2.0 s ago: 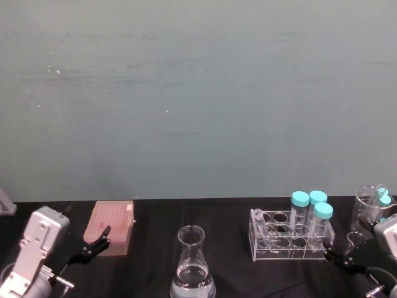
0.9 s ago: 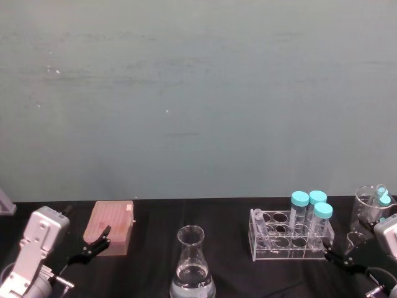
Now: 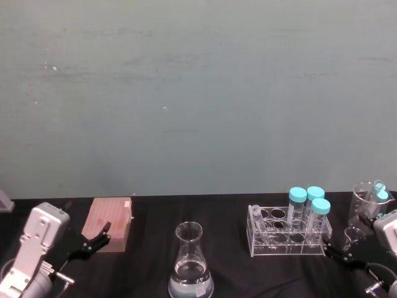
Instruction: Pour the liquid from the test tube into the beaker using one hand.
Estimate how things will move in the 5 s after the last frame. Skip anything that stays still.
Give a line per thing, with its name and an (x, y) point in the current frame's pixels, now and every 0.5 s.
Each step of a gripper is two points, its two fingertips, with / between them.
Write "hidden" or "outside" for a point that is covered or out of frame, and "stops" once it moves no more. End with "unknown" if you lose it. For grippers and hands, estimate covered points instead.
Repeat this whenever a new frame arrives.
right gripper: (324, 236)/(360, 214) (323, 236)/(359, 214) (299, 235)/(333, 208) (277, 231)/(310, 202) (258, 225)/(288, 196) (238, 219)/(266, 189) (236, 222)/(263, 194) (238, 226)/(266, 198) (240, 226)/(265, 201) (250, 222)/(265, 208) (251, 220)/(262, 211)

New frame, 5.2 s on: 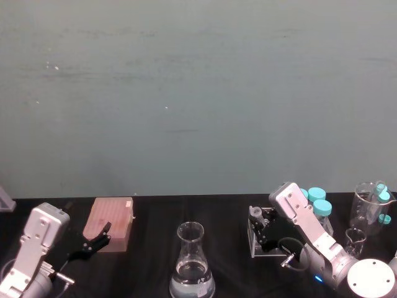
clear uncapped test tube: (261, 226) (262, 222) (260, 214) (252, 200) (233, 204) (221, 207) (217, 208) (213, 208) (211, 206) stops
right gripper: (252, 219)/(261, 212) (253, 215)/(263, 208) (250, 206)/(261, 199) (240, 191)/(252, 183) (220, 200)/(229, 190) (207, 207)/(213, 195) (205, 209)/(209, 198) (202, 212)/(204, 201) (200, 214)/(201, 203) stops

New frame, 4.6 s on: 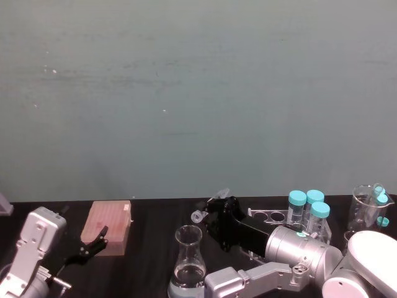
clear uncapped test tube: (210, 205) (210, 205) (209, 202) (208, 199) (209, 198) (210, 198) (209, 198) (208, 198) (209, 198) (219, 193) (246, 192)
right gripper: (200, 215)/(200, 204) (202, 214)/(198, 206) (201, 212)/(197, 204) (201, 210)/(196, 202) (201, 210)/(196, 202) (203, 210)/(198, 202) (202, 210)/(197, 202) (201, 210)/(195, 202) (200, 209)/(196, 200) (208, 193)/(212, 182) (235, 183)/(246, 174)

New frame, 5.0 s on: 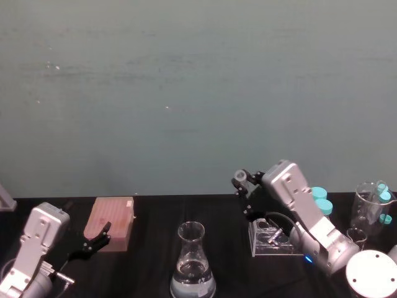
clear uncapped test tube: (246, 192) (264, 194) (269, 197) (272, 201) (269, 204) (267, 208) (265, 212) (263, 217) (262, 220) (262, 223) (261, 226)
right gripper: (235, 183)/(246, 174) (254, 183)/(267, 178) (260, 185)/(273, 182) (263, 188)/(276, 186) (260, 193)/(273, 190) (258, 196)/(271, 194) (256, 201)/(269, 198) (255, 206)/(268, 203) (252, 210)/(268, 204) (246, 211)/(271, 202) (241, 213)/(274, 199)

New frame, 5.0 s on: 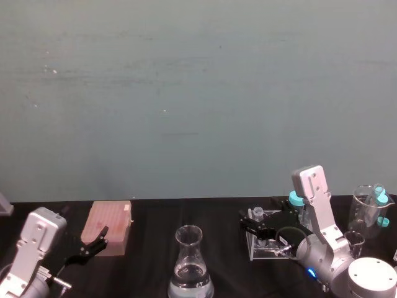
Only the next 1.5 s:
right gripper: (241, 213)/(274, 199) (247, 216)/(280, 201) (253, 218)/(286, 203) (257, 220)/(292, 205)

